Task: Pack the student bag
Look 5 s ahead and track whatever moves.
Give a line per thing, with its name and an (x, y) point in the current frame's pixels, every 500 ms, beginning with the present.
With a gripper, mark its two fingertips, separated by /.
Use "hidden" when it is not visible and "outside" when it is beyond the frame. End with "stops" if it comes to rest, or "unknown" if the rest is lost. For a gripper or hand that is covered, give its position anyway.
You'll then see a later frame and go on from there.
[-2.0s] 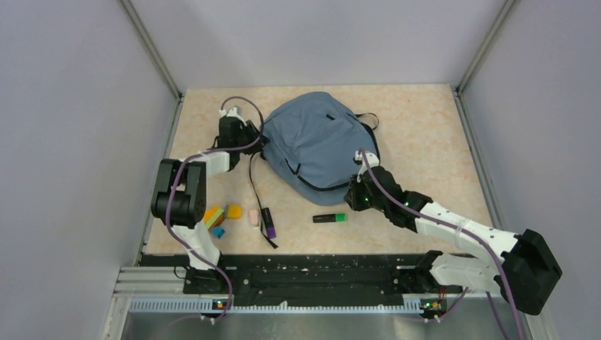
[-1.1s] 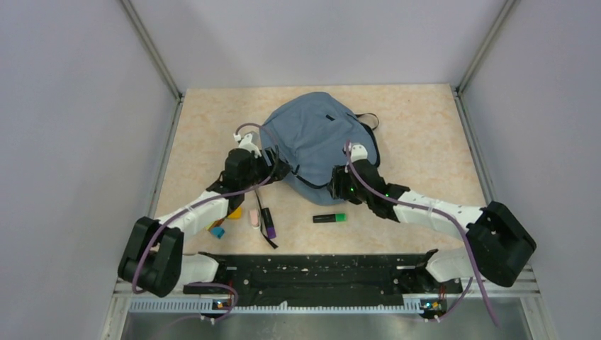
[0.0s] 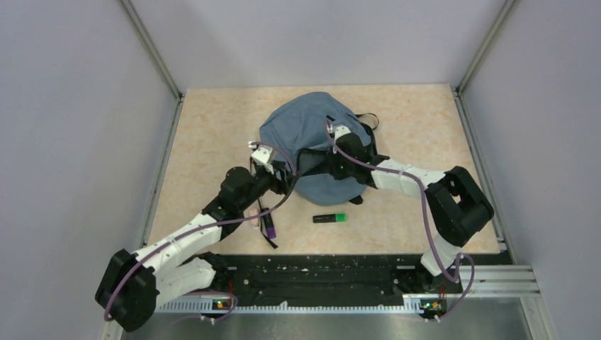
robot's left gripper: (285, 163)/(301, 172) (265, 167)/(284, 166) (267, 171)/(284, 165) (274, 176)/(290, 169) (273, 174)/(288, 167) (273, 174)/(288, 167) (276, 175)/(292, 167) (281, 169)/(295, 161) (288, 162)/(288, 162) (288, 152)/(288, 152) (277, 142)/(287, 142)
robot's right gripper: (331, 171)/(332, 170) (323, 199)/(325, 198) (320, 200)/(329, 191) (306, 173)/(318, 169) (298, 180)/(307, 178) (304, 178)/(304, 178) (308, 176)/(308, 176) (310, 182)/(310, 182) (323, 187)/(323, 187) (318, 185)/(325, 182) (312, 183)/(327, 172)

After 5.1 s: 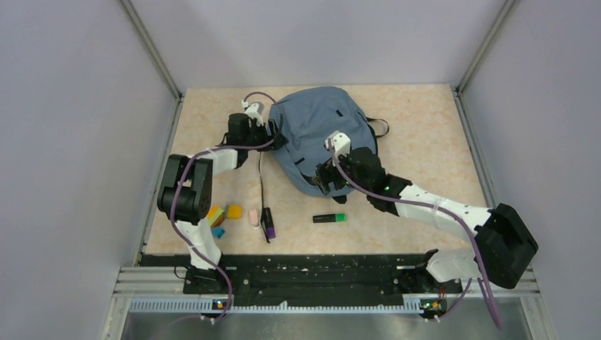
blue-grey backpack: (322, 140) (321, 140) (316, 153) (314, 156) (313, 157) stops
black highlighter with green cap: (329, 218) (329, 218) (329, 226) (329, 228) stops
robot's left gripper: (273, 141)/(287, 140) (268, 139)/(283, 136) (267, 159)/(282, 154) (257, 170)/(274, 165) (268, 189)/(284, 182) (278, 191)/(279, 190) (277, 193)/(277, 192) (276, 193)/(277, 193) (267, 190)/(277, 189) (261, 177)/(279, 173) (273, 175)/(276, 175)
robot's right gripper: (313, 178)/(330, 164) (320, 180)/(322, 177) (303, 196)/(304, 195) (294, 182)/(305, 166) (289, 178)/(298, 165) (284, 178)/(290, 164) (279, 187)/(282, 173) (278, 186)/(278, 183) (280, 188)/(280, 188) (282, 190)/(282, 190) (280, 196)/(280, 196)

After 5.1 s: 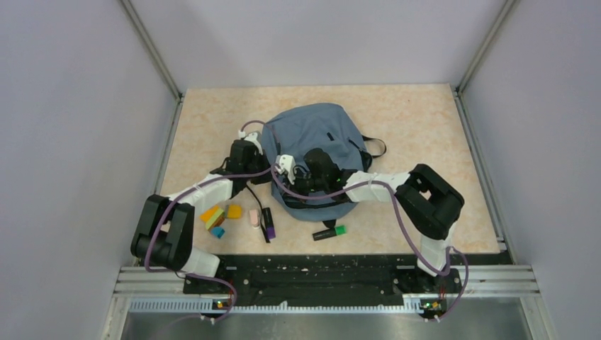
blue-grey backpack: (315, 162) (315, 161) (316, 157) (316, 153) (315, 152) (315, 151) (315, 150) (314, 151) (311, 151) (308, 148) (307, 145)
robot's left gripper: (276, 175)/(276, 175) (277, 172)/(277, 172) (276, 164)/(276, 164) (272, 153)/(272, 153) (265, 145)/(276, 143) (252, 163)/(268, 158) (269, 184)/(284, 179) (279, 183)/(279, 183) (265, 176)/(265, 176) (258, 159)/(258, 159) (257, 147)/(264, 146)
robot's right gripper: (281, 197)/(281, 197) (286, 194)/(286, 194) (297, 198)/(297, 198) (305, 201)/(305, 201) (306, 199)/(306, 199) (300, 201)/(300, 201) (296, 205)/(296, 205) (296, 203)/(296, 203) (307, 196)/(307, 196) (316, 194)/(316, 194) (320, 191)/(320, 191)

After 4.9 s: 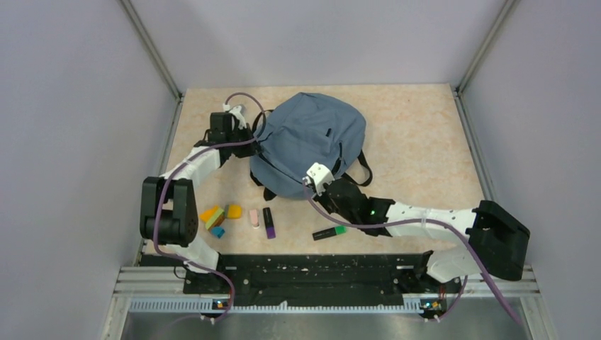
robot's left gripper: (261, 150)/(261, 150) (250, 155)/(263, 152) (272, 173)/(283, 170) (281, 183)/(293, 179) (287, 183)/(287, 183) (285, 183)/(285, 183) (288, 184)/(288, 184) (295, 186)/(295, 186) (295, 188)/(295, 188) (276, 182)/(292, 181) (267, 184)/(282, 178)
robot's right gripper: (319, 191)/(319, 191) (318, 192)/(318, 192) (315, 195)/(315, 195) (314, 195)/(314, 195) (316, 194)/(316, 194) (330, 184)/(330, 184) (342, 174)/(342, 174) (353, 161)/(353, 161) (352, 154)/(352, 154) (361, 133)/(378, 130) (341, 119)/(357, 112)

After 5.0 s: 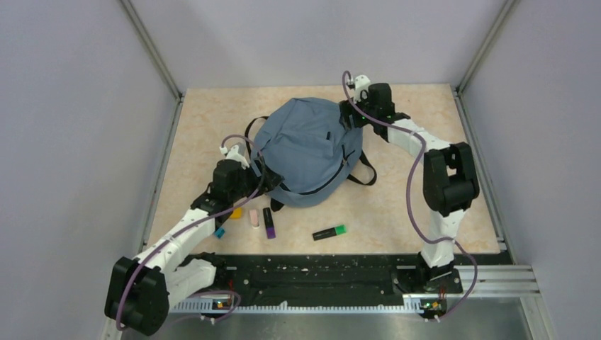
blue-grey backpack: (308, 151) (307, 149) (326, 145) (328, 147) (330, 148) (332, 150) (333, 151) (333, 151) (329, 152) (324, 152) (322, 152)
robot's left gripper: (267, 184)/(282, 178) (271, 177)/(271, 177) (276, 130)/(276, 130) (269, 111)/(286, 110) (296, 137)/(312, 145) (303, 160)/(319, 166) (307, 150)/(322, 157) (316, 157)/(317, 158) (317, 157)/(317, 157) (315, 163)/(315, 163) (313, 164)/(313, 164)
robot's right gripper: (340, 121)/(356, 113) (348, 127)/(348, 127) (364, 156)/(364, 156) (355, 163)/(368, 160) (338, 163)/(347, 155) (334, 160)/(341, 153) (333, 159)/(339, 153) (335, 155)/(335, 155) (337, 149)/(337, 149) (349, 120)/(349, 120) (351, 115)/(353, 114)

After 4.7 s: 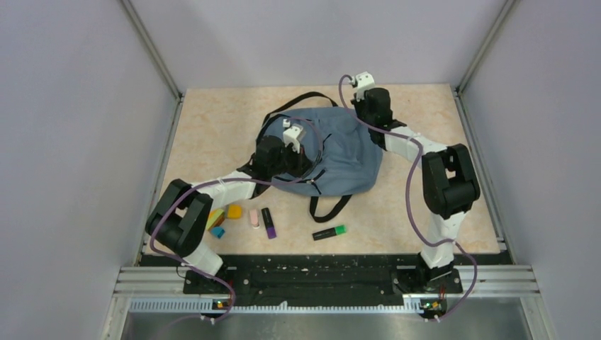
robot's left gripper: (314, 164)/(314, 164) (314, 164)/(314, 164) (314, 165)/(314, 165) (314, 165)/(314, 165) (315, 166)/(315, 166) (312, 169)/(312, 169) (305, 169)/(315, 174) (305, 147)/(321, 150) (302, 149)/(317, 149) (295, 152)/(309, 151) (303, 152)/(304, 152)
robot's right gripper: (359, 106)/(359, 106) (341, 128)/(352, 126) (323, 137)/(332, 136) (322, 136)/(325, 136) (320, 126)/(320, 126) (318, 114)/(318, 114) (317, 116)/(327, 113) (335, 107)/(351, 103) (343, 129)/(359, 125) (341, 132)/(356, 128) (325, 140)/(339, 135)

